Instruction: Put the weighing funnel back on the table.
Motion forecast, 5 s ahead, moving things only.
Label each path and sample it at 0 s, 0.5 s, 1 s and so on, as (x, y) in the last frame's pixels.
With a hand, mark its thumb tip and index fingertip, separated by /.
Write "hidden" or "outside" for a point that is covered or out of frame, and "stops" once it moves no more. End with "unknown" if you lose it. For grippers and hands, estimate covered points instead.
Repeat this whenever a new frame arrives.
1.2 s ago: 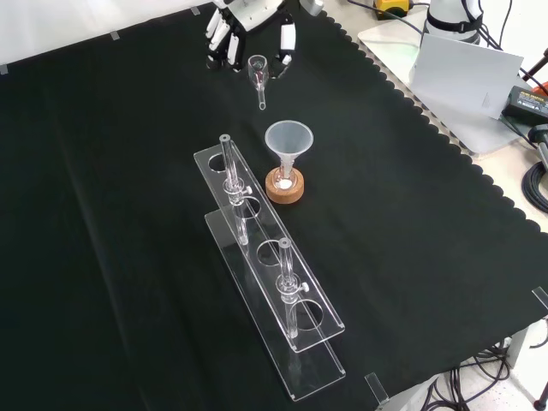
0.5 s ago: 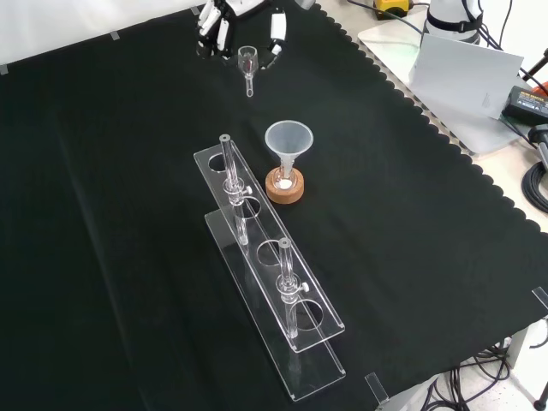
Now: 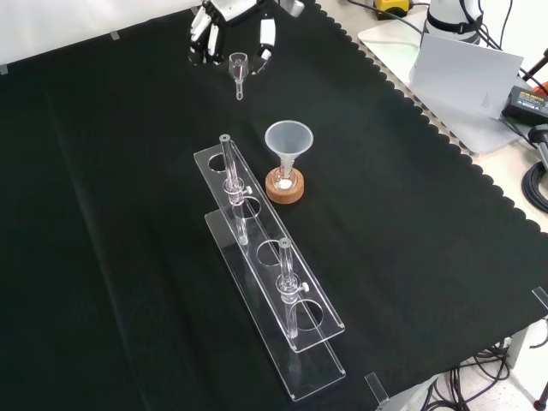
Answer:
clear glass weighing funnel: (239, 73) (228, 91) (220, 110) (217, 124) (216, 133) (216, 141) (216, 145) (217, 146) (217, 146) stops
five-fingered robot hand: (253, 73)/(217, 63) (242, 91)/(207, 83) (233, 109)/(200, 103) (230, 123)/(198, 118) (230, 132)/(197, 127) (230, 139)/(198, 136) (231, 142)/(199, 142) (231, 143)/(199, 143) (231, 143)/(196, 144) (230, 143)/(182, 149) (227, 132)/(172, 135)

